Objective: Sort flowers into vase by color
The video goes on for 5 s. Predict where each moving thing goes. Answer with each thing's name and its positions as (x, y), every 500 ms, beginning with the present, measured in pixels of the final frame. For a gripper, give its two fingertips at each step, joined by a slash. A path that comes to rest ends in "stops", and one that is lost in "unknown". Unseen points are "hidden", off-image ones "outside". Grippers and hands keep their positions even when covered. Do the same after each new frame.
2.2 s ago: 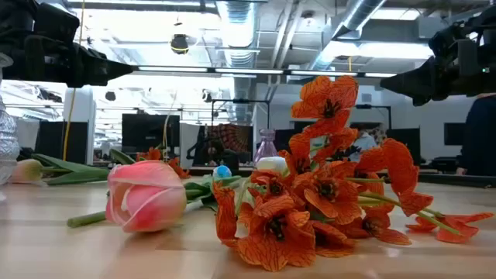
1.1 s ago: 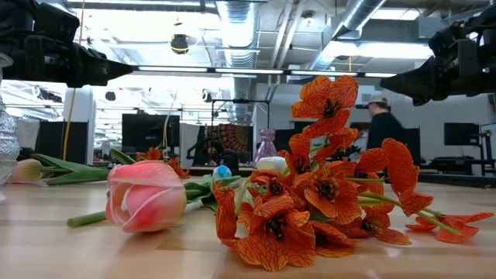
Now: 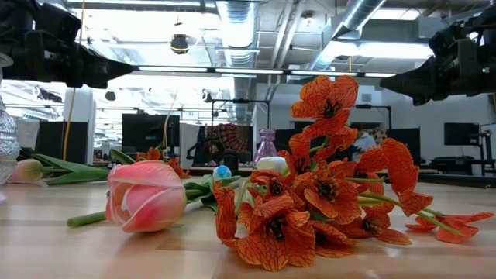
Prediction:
white tulip with green leaves: hidden hidden hidden hidden hidden hidden hidden hidden (177, 175) (204, 147) (244, 74)
blue tulip: (212, 183) (212, 183) (212, 183) (212, 183) (212, 183) (212, 183) (212, 183) (212, 183) (214, 183) (222, 183) (223, 182)
pale peach tulip: (64, 171) (64, 171) (64, 171) (64, 171) (64, 171) (64, 171) (64, 171) (64, 171) (58, 171) (45, 173) (45, 173)
orange flower sprig: (159, 164) (159, 164) (159, 164) (159, 164) (159, 164) (159, 164) (159, 164) (159, 164) (149, 164) (115, 163) (115, 163)
robot's left gripper: (131, 71)/(131, 71) (136, 60)/(135, 58) (149, 65)/(150, 56) (175, 80)/(173, 81) (180, 127)/(170, 131) (169, 171)/(155, 176) (170, 176)/(157, 181) (170, 178)/(157, 182) (166, 179)/(165, 180) (183, 162)/(183, 162) (245, 84)/(245, 84)
robot's right gripper: (380, 86)/(380, 87) (380, 73)/(379, 74) (380, 72)/(379, 74) (380, 74)/(379, 76) (380, 74)/(379, 76) (380, 76)/(379, 78) (380, 76)/(379, 79) (380, 81)/(379, 83) stops

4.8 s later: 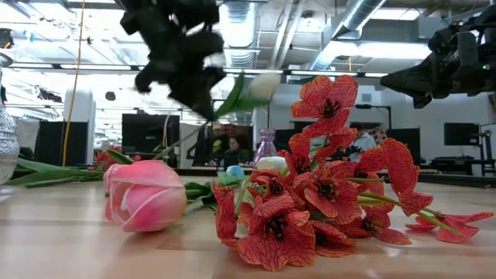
white tulip with green leaves: (223, 109) (274, 23) (265, 23) (266, 25) (270, 34) (270, 47) (274, 61) (277, 76) (280, 91) stops
robot's left gripper: (214, 120)/(214, 120) (272, 39)/(272, 39) (267, 20)/(267, 20) (267, 25)/(267, 25) (272, 34)/(272, 34) (272, 49)/(272, 49) (268, 60)/(270, 58) (255, 74)/(260, 70) (231, 88)/(236, 79) (227, 124)/(237, 114) (213, 179)/(224, 175)

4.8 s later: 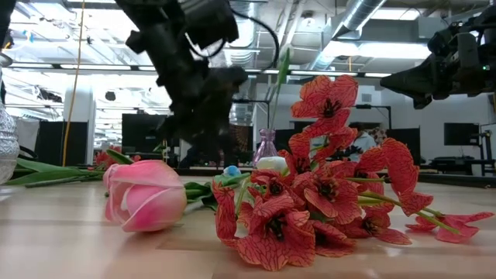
blue tulip: (223, 182) (223, 182) (225, 181) (217, 182) (246, 92) (268, 19) (264, 15) (267, 28) (270, 40) (272, 49) (272, 61)
pink tulip: (143, 182) (143, 182) (143, 182) (99, 180) stops
robot's left gripper: (218, 164)/(229, 158) (217, 186)/(229, 182) (217, 190)/(224, 188) (222, 185)/(222, 185) (242, 122)/(242, 122) (273, 5)/(273, 5) outside (269, 20)/(269, 20) (271, 31)/(271, 31) (272, 37)/(272, 37) (273, 49)/(273, 49)

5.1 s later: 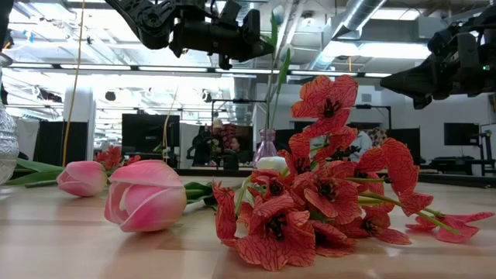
blue tulip: (272, 64) (273, 75) (274, 86) (274, 95) stops
cream white tulip: (273, 166) (273, 166) (273, 166) (273, 166) (273, 166) (273, 166) (273, 166) (273, 166) (273, 166) (273, 166) (288, 174)
robot's left gripper: (273, 51)/(273, 51) (267, 62)/(272, 58) (239, 75)/(245, 71) (231, 55)/(232, 48) (231, 50)/(230, 42) (225, 57)/(224, 50) (224, 59)/(223, 52) (219, 63)/(218, 57) (218, 65)/(216, 58) stops
robot's right gripper: (380, 83)/(379, 85) (380, 83)/(379, 85) (381, 67)/(380, 69) (381, 34)/(380, 38) outside outside/(340, 16) (340, 49)/(345, 74) (334, 128)/(354, 146) (321, 167)/(343, 181) (316, 175)/(338, 187) (322, 179)/(330, 183)

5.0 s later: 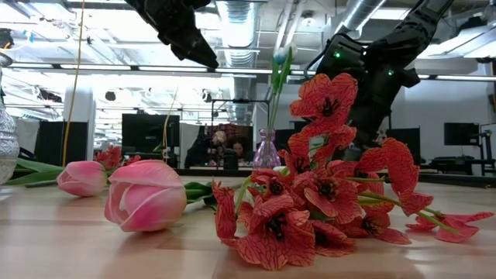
pink blossom sprig: hidden hidden (370, 133) (364, 79) hidden hidden hidden hidden hidden hidden hidden
robot's left gripper: (216, 67)/(214, 60) (216, 67)/(214, 60) (216, 67)/(214, 60) (216, 67)/(215, 60) (216, 67)/(216, 59) (218, 65)/(220, 55) (222, 61)/(224, 50) stops
robot's right gripper: (322, 179)/(330, 183) (326, 175)/(328, 176) (357, 140)/(358, 141) (361, 79)/(362, 81) (383, 15)/(383, 18) outside outside outside outside outside outside

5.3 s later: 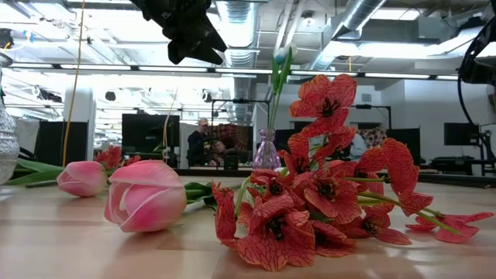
pink tulip: (99, 181) (99, 181) (99, 181) (99, 181) (99, 181) (99, 181) (99, 181) (99, 181) (105, 181) (134, 177) (152, 174)
robot's left gripper: (221, 62)/(225, 51) (221, 62)/(225, 51) (221, 62)/(225, 51) (221, 62)/(224, 51) (221, 62)/(224, 51) (223, 51)/(223, 39) (186, 79)/(176, 73) (163, 102)/(144, 103) (154, 162)/(131, 165) (139, 184)/(126, 185) (132, 182)/(132, 182)
robot's right gripper: outside outside outside outside outside outside outside outside outside outside outside/(336, 1)

